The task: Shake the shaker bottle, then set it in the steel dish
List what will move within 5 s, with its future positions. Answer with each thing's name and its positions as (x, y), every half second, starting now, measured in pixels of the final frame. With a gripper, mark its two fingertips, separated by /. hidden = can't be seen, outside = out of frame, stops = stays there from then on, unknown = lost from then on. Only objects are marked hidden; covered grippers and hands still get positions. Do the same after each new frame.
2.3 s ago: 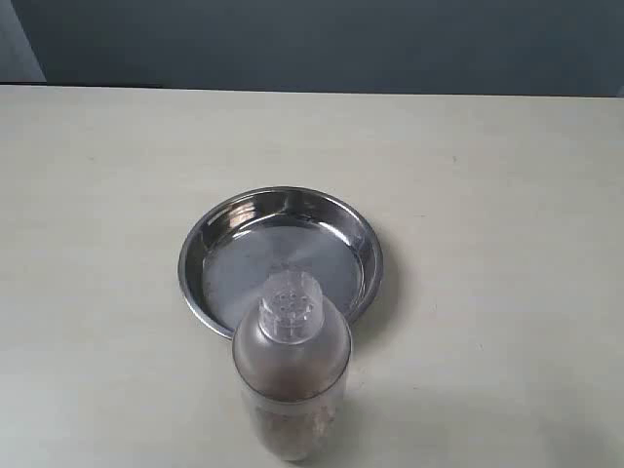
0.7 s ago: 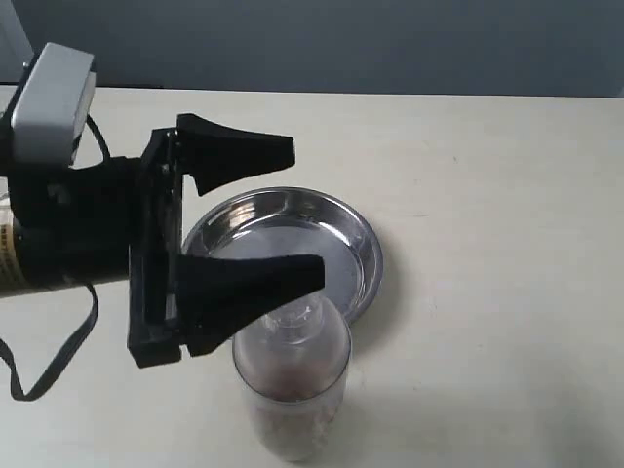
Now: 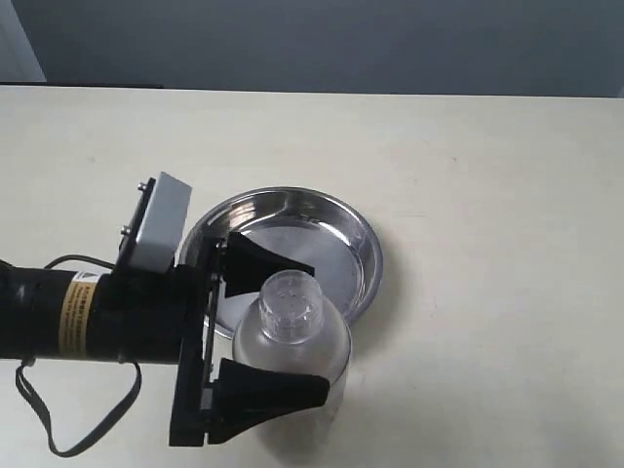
clear plastic shaker bottle: (292, 367) (292, 362) (292, 358) (293, 354) (297, 340) (300, 318) (300, 314) (255, 132) (284, 197) (315, 161) (289, 166)
robot's left gripper: (318, 275)/(331, 386) (316, 310)/(329, 412) (317, 318)/(332, 417) (322, 325)/(340, 421) (317, 330)/(341, 415) (317, 332)/(340, 397) (317, 324)/(340, 393) (256, 158)/(313, 197) (270, 207)/(326, 246) (295, 168)/(353, 212) (250, 158)/(318, 196)

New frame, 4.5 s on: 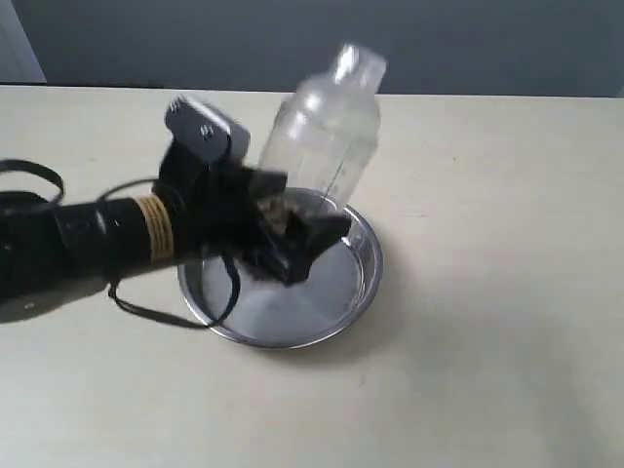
clear plastic shaker bottle: (315, 161) (289, 166) (263, 171) (248, 179) (273, 191) (279, 137) (273, 145) (279, 204) (287, 205) (289, 187) (293, 231)
robot's left gripper: (295, 168)/(353, 212) (250, 158)/(318, 196) (250, 197)/(313, 241) (252, 210)/(315, 257) (244, 205)/(311, 241) (284, 186)/(348, 242) (290, 168)/(357, 226) (284, 133)/(357, 187) (277, 189)/(344, 238) (277, 248)/(336, 300) (301, 184)/(367, 235)

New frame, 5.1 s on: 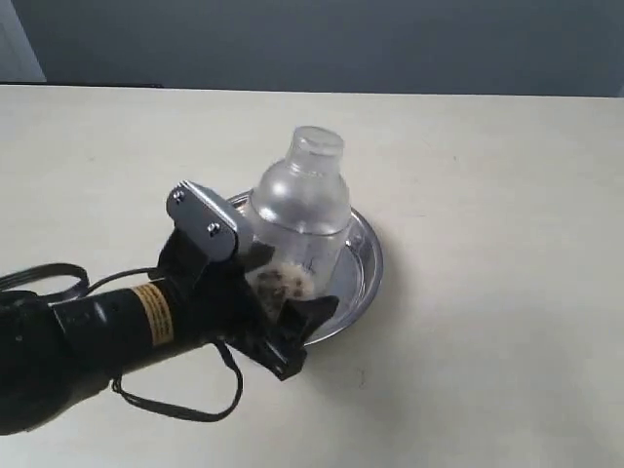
clear plastic shaker bottle: (294, 240) (260, 142) (229, 152) (270, 165) (239, 131) (244, 146) (277, 176) (270, 175) (264, 174) (251, 157) (265, 93)
robot's left gripper: (281, 247)/(339, 298) (222, 155)/(294, 176) (217, 168)/(286, 192) (246, 174)/(312, 207) (239, 162)/(308, 192) (241, 175)/(307, 206) (266, 189)/(326, 236) (239, 184)/(306, 215) (234, 189)/(301, 216) (231, 177)/(299, 202) (266, 170)/(330, 214)

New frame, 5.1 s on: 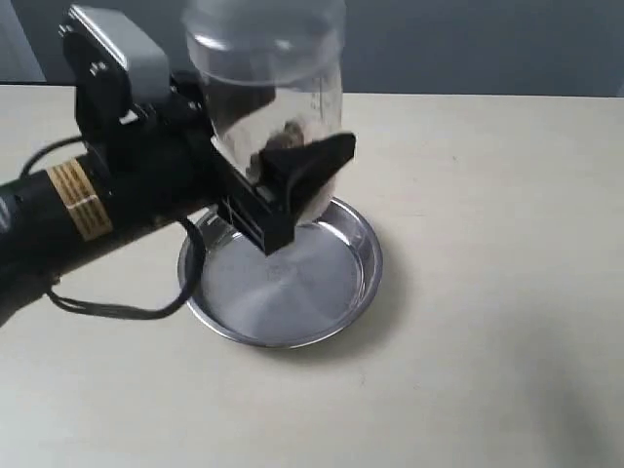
clear plastic shaker bottle: (269, 78) (297, 171) (297, 180) (296, 190) (292, 198) (287, 206) (283, 213) stops
robot's left gripper: (280, 98)/(351, 152) (289, 177)/(348, 226) (266, 206)/(326, 237) (281, 202)/(339, 227) (284, 205)/(341, 233) (264, 207)/(333, 245) (256, 145)/(335, 182) (228, 22)/(298, 65) (71, 22)/(73, 23) outside outside

